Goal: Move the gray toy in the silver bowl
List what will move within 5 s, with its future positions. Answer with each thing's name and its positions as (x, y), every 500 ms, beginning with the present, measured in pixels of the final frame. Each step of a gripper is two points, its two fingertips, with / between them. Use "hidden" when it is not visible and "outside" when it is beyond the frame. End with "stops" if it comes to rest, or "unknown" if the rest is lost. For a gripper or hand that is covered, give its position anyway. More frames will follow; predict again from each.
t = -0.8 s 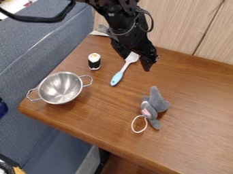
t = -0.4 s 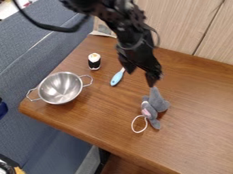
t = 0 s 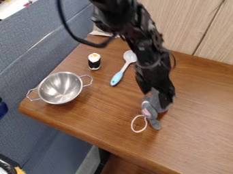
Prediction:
gray plush toy: (154, 107) (154, 110) (152, 110) (148, 90) (105, 79) (75, 80) (66, 86) (66, 87) (66, 88) (64, 93) (63, 93)
black robot gripper: (145, 93)/(164, 108) (147, 106)/(165, 121) (149, 106)/(162, 118) (145, 84)/(159, 97) (100, 74)/(117, 84) (69, 76)/(87, 83) (59, 81)/(78, 88) (57, 83)/(77, 89) (55, 84)/(78, 91) (55, 85)/(79, 91) (56, 82)/(82, 88)

